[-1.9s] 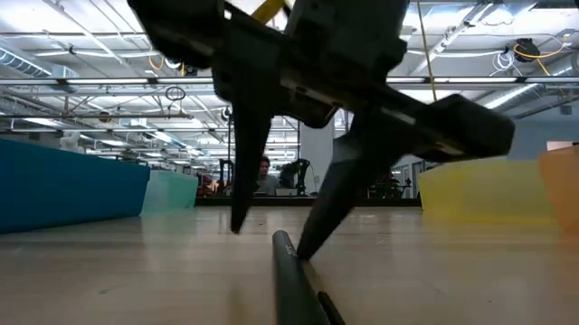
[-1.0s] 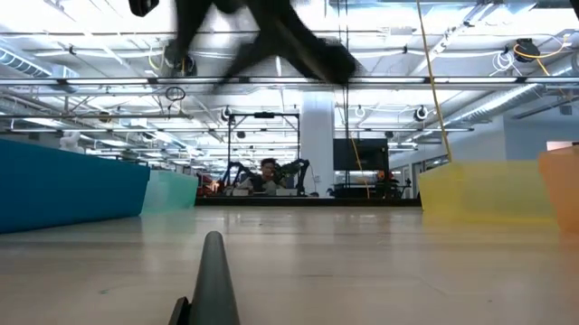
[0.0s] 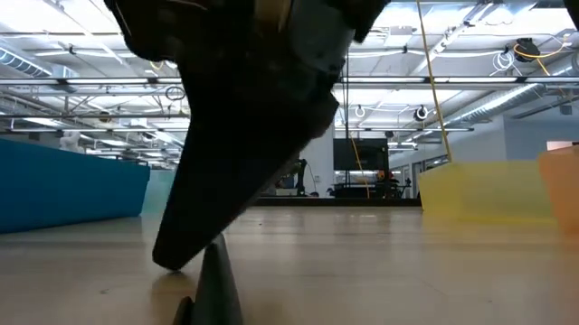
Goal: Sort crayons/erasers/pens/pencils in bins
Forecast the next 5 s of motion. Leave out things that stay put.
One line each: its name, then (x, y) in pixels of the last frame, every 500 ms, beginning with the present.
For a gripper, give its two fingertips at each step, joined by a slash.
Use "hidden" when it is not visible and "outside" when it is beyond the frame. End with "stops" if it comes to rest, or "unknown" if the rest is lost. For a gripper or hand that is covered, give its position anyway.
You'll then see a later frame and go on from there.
black pen: (214, 287) (338, 281) (338, 281) (338, 281) (311, 285) hidden hidden hidden hidden hidden hidden
robot's left gripper: outside outside outside (184, 3)/outside (183, 4)/outside (186, 10)/outside outside (199, 2)/outside (206, 8)/outside (198, 24)/outside (200, 19)/outside
robot's right gripper: (175, 252)/(175, 252) (325, 221)/(325, 221) (328, 53)/(312, 63) (351, 205)/(286, 189) (368, 276)/(332, 272) (363, 192)/(355, 191) (449, 125)/(449, 125) (516, 173)/(518, 173) (488, 175)/(501, 178) (394, 46)/(392, 53) (396, 40)/(394, 45)

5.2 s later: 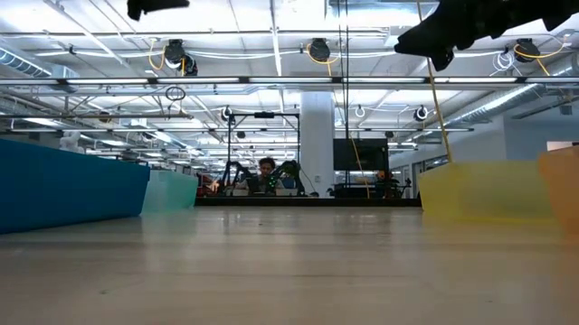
robot's left gripper: (191, 4)/outside outside outside outside outside (138, 32)/(122, 4) (145, 49)/(126, 24) (147, 86)/(129, 71) (149, 92)/(130, 79) stops
robot's right gripper: (396, 40)/(394, 46) (397, 51)/(395, 57) (410, 100)/(410, 106) outside outside outside outside (484, 19)/(472, 29) (477, 76)/(467, 83) stops

